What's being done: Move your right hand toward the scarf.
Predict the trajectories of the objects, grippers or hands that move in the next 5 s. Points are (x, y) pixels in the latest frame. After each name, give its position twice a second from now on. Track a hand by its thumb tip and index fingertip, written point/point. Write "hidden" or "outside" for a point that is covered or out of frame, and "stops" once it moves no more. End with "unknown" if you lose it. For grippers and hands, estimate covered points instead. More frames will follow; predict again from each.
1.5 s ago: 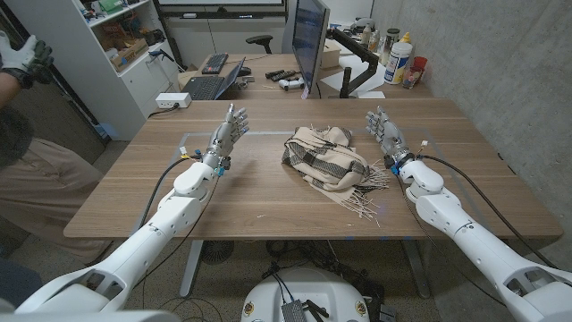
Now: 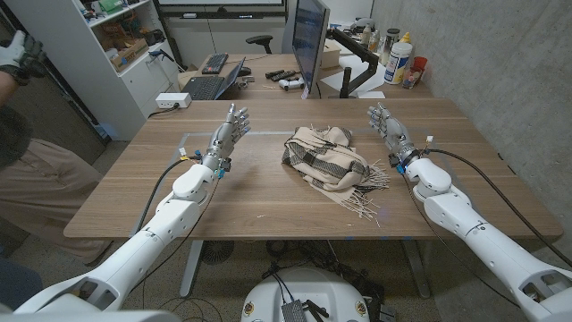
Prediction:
right robot hand: (379, 104)/(369, 108) (375, 102)/(366, 106) (371, 100)/(364, 104) (367, 99)/(361, 101) (364, 98)/(359, 99) (359, 98)/(357, 97) (353, 97)/(352, 93) (346, 98)/(344, 94) (338, 103)/(337, 97) (331, 108)/(330, 100) (324, 113)/(323, 103)

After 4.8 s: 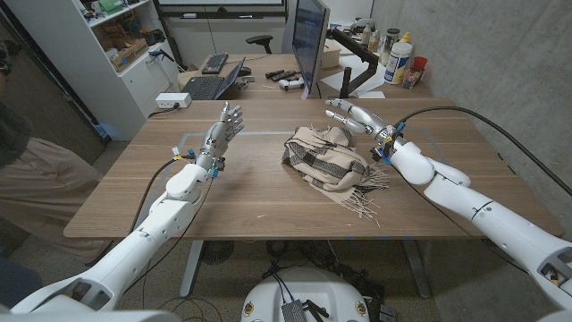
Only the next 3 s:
right robot hand: (326, 112)/(325, 102) (322, 116)/(321, 104) (320, 122)/(319, 108) (317, 128)/(316, 113) (313, 136)/(314, 121) (311, 141)/(309, 127) (307, 147)/(305, 131)

